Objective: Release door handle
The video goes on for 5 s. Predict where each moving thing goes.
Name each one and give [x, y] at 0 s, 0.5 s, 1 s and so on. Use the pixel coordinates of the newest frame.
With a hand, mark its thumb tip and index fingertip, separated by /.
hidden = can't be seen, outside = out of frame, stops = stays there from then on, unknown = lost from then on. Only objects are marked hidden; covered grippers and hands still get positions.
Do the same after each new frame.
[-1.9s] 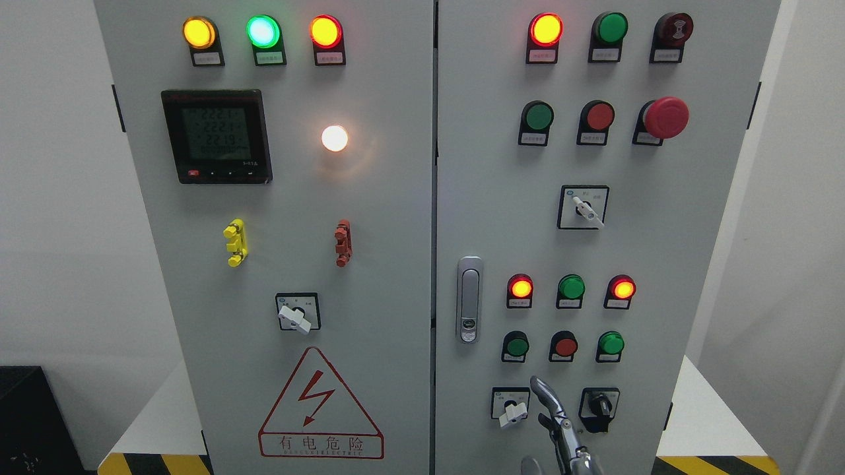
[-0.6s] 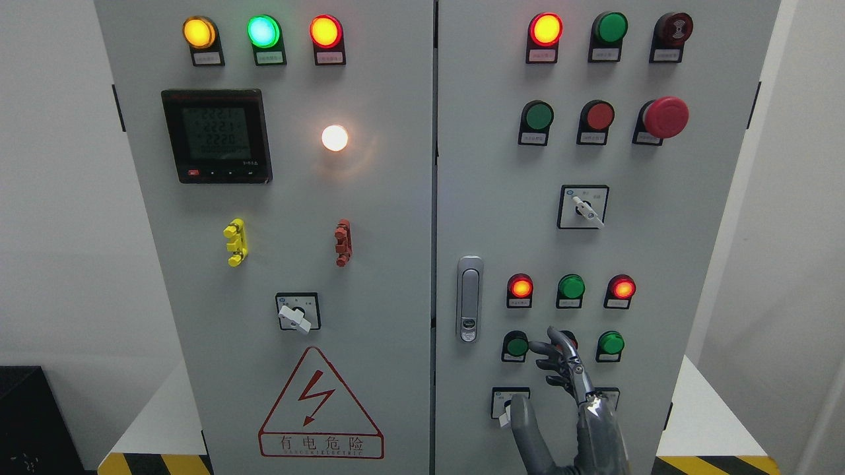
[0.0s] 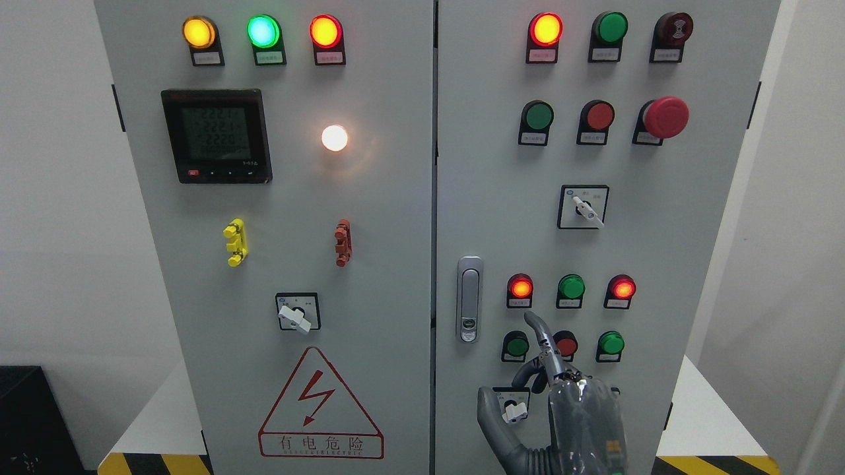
grey robot hand: [483, 391]/[528, 314] [461, 393]/[495, 315] [450, 399]/[477, 321] [443, 400]/[467, 324] stops

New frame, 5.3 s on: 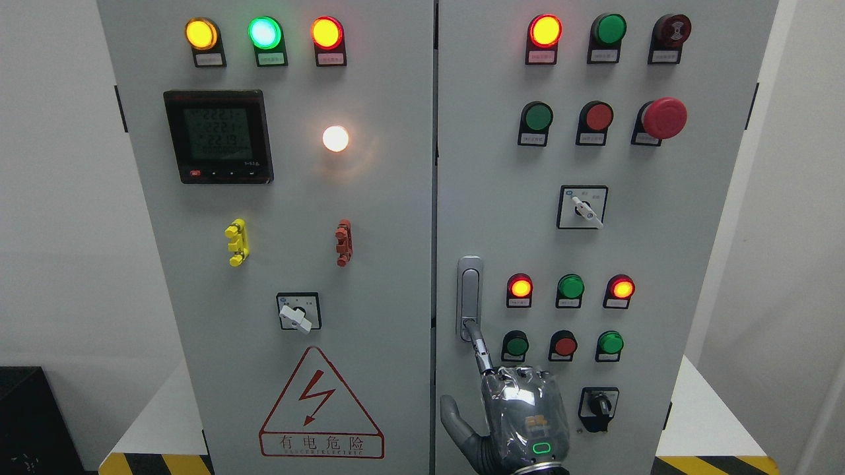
grey robot hand: [445, 397]/[467, 322] [444, 401]/[468, 326] [443, 407]/[468, 331] [442, 410]/[466, 334] [442, 410]/[466, 334] [443, 407]/[468, 332] [444, 401]/[470, 326] [449, 391]/[473, 344] [448, 380]/[482, 365] [449, 363]/[491, 362] [452, 347]/[494, 351]

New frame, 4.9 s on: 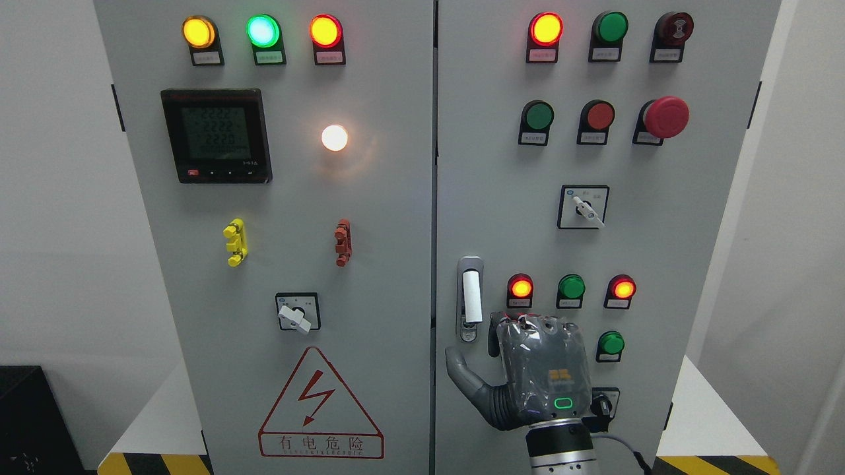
grey robot hand: [452, 350]/[494, 354] [452, 337]/[495, 341] [453, 326]/[496, 331] [458, 322]/[500, 328] [461, 320]/[505, 327] [464, 318]/[509, 327] [470, 316]/[514, 326] [477, 314]/[519, 325] [482, 314]/[524, 323] [490, 310]/[531, 321] [498, 306]/[537, 315]

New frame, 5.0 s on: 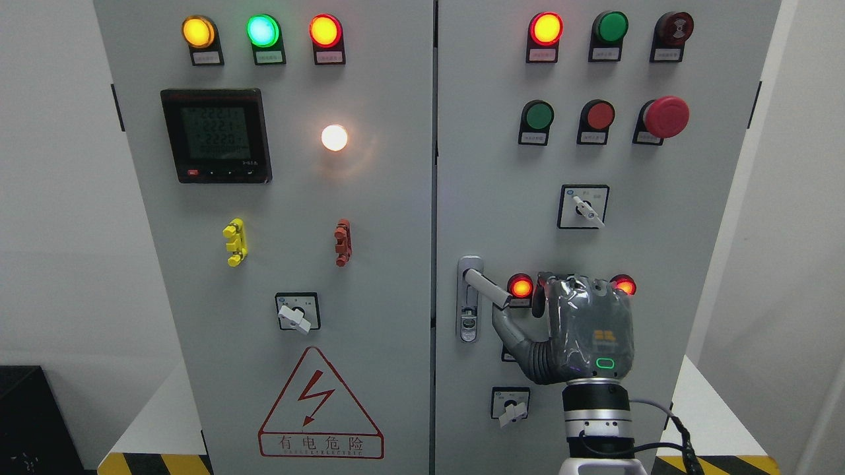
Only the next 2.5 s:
grey robot hand: [498, 306]/[537, 315] [502, 301]/[541, 307] [504, 300]/[543, 307] [504, 325]/[539, 328] [516, 349]/[552, 323] [530, 373]/[570, 312]

